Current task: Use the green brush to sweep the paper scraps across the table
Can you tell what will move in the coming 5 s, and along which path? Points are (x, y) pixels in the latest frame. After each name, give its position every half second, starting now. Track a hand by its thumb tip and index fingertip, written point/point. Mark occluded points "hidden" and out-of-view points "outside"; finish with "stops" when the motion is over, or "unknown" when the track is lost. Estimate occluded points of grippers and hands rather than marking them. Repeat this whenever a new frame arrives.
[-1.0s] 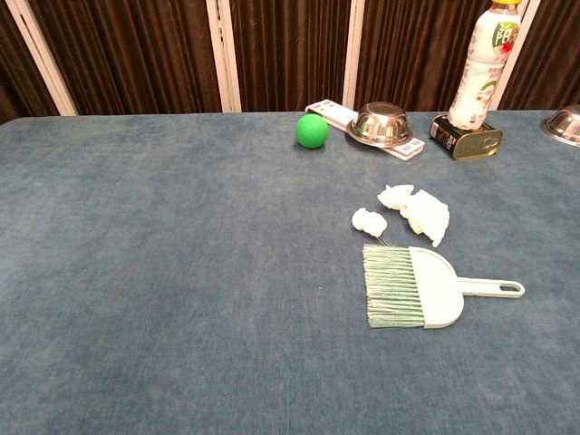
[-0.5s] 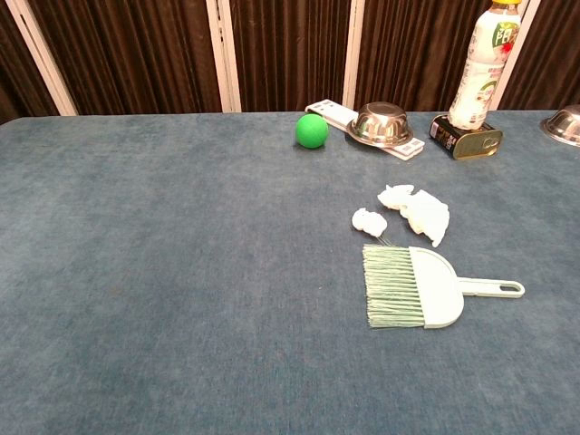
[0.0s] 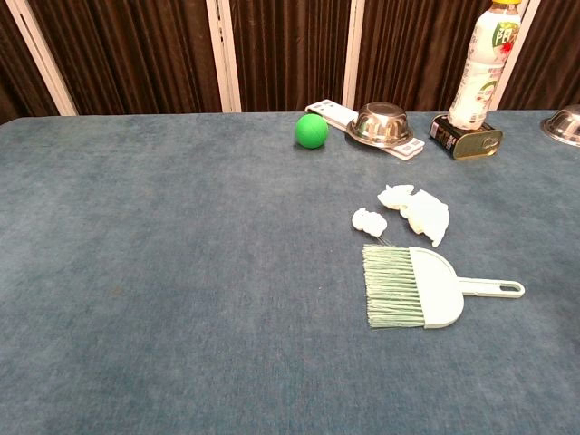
green hand brush: (424, 286) (424, 286) (424, 286) (424, 286) (425, 287) (427, 276) (420, 240) (404, 229) (451, 199) (530, 139) (447, 175)
small white paper wad: (369, 222) (369, 222) (369, 222) (369, 222) (369, 222) (369, 222) (369, 222) hidden (391, 208) (405, 210) hidden
twisted white paper scrap: (399, 198) (399, 198) (399, 198) (399, 198) (399, 198) (399, 198) (399, 198) hidden (403, 195) (445, 186) (448, 188)
large white paper scrap: (428, 216) (428, 216) (428, 216) (428, 216) (428, 216) (428, 216) hidden (428, 216) hidden (469, 202) (434, 213)
right robot hand: outside (517, 280)/(499, 247) (497, 295)/(483, 266) (489, 300)/(478, 273) (488, 302)/(483, 280) (493, 275)/(488, 256) (491, 226)/(485, 208) (467, 208)/(460, 190) (513, 182)/(506, 167) (578, 129)/(578, 111) (498, 144)/(491, 128)

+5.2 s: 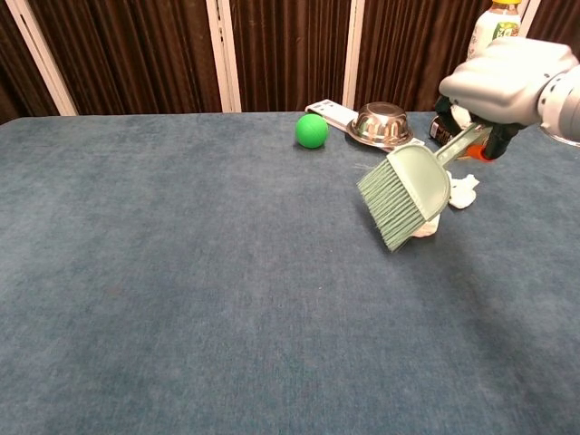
green hand brush: (413, 189) (451, 177) (510, 137) (502, 138) (465, 173) (497, 168) (558, 136) (526, 158) (457, 223) (428, 263) (434, 277)
small white paper wad: hidden hidden (475, 188) (502, 185) (506, 186) (509, 184) (513, 180) hidden (511, 180) stops
twisted white paper scrap: (449, 188) (449, 188) (449, 188) (449, 188) (449, 188) (465, 180) (501, 163) hidden (501, 167) stops
large white paper scrap: (420, 217) (441, 211) (493, 203) (527, 205) stops
right robot hand: (466, 150)/(456, 135) (509, 143)/(499, 128) (571, 105)/(565, 89) (557, 102)/(553, 85) (521, 131)/(511, 117) (518, 142)/(509, 130) outside (578, 145)/(578, 124) (528, 195)/(524, 175) (522, 233)/(494, 189) (559, 240)/(503, 161)

